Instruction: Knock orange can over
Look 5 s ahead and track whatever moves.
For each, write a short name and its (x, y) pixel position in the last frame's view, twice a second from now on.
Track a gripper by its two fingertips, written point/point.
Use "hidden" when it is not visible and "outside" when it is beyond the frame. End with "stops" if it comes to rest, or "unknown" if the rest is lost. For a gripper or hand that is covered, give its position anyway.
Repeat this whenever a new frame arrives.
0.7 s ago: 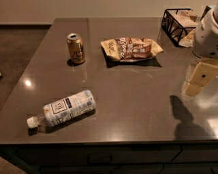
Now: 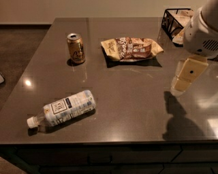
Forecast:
robot gripper: (176, 93)/(179, 67) (158, 86)/(162, 61) (140, 78)/(146, 54) (118, 75)/(126, 51) (101, 70)/(110, 48) (87, 63)/(98, 44) (75, 58)/(85, 41) (69, 55)/(79, 39) (66, 55)/(75, 39) (64, 54)/(72, 39) (64, 50)/(68, 41)

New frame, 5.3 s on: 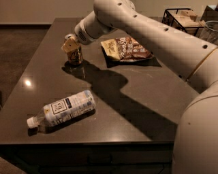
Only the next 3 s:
orange soda can: (74, 50) (76, 46) (85, 49) (92, 53) (95, 59) (94, 64) (86, 67)
robot gripper: (63, 50)/(67, 42) (66, 45)/(70, 38) (75, 50)/(77, 42) (83, 57)/(85, 48) (87, 64)/(89, 54) (90, 71)/(91, 59) (90, 78)/(92, 58)

